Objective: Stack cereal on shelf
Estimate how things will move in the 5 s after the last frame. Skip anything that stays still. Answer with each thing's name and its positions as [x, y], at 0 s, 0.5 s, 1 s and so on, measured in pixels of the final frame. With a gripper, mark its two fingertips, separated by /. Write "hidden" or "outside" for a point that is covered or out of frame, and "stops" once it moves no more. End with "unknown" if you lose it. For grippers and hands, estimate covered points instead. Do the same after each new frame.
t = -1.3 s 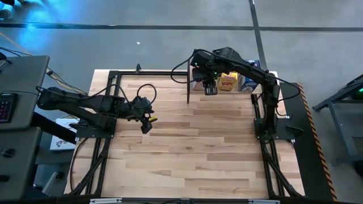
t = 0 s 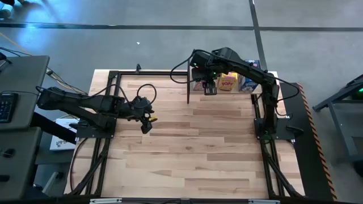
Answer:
robot's left gripper: [154, 112]/[157, 119] [154, 112]/[157, 119] [154, 112]/[157, 119] [154, 112]/[157, 119] [154, 112]/[157, 119] [154, 111]/[156, 118] [145, 113]/[144, 121] [139, 117]/[137, 125] [140, 118]/[138, 126] [140, 115]/[140, 123] [138, 112]/[137, 120]
robot's right gripper: [205, 84]/[205, 77] [205, 84]/[205, 75] [204, 80]/[204, 69] [214, 81]/[215, 70] [240, 83]/[241, 71] [239, 100]/[240, 90] [233, 109]/[233, 99] [226, 114]/[226, 105] [223, 123]/[222, 115] [223, 130]/[222, 122] [224, 125]/[224, 115]

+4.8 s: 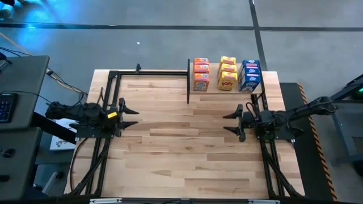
robot's left gripper: [140, 114]/[139, 122] [137, 112]/[137, 120] [143, 119]/[141, 127] [143, 121]/[141, 130] [143, 121]/[141, 129] [143, 121]/[141, 129] [143, 121]/[141, 129] [144, 117]/[143, 125] stops
robot's right gripper: [223, 127]/[222, 118] [225, 124]/[225, 115] [225, 125]/[225, 115] [225, 126]/[224, 117] [225, 126]/[224, 117] [226, 123]/[226, 114] [231, 119]/[230, 110] stops

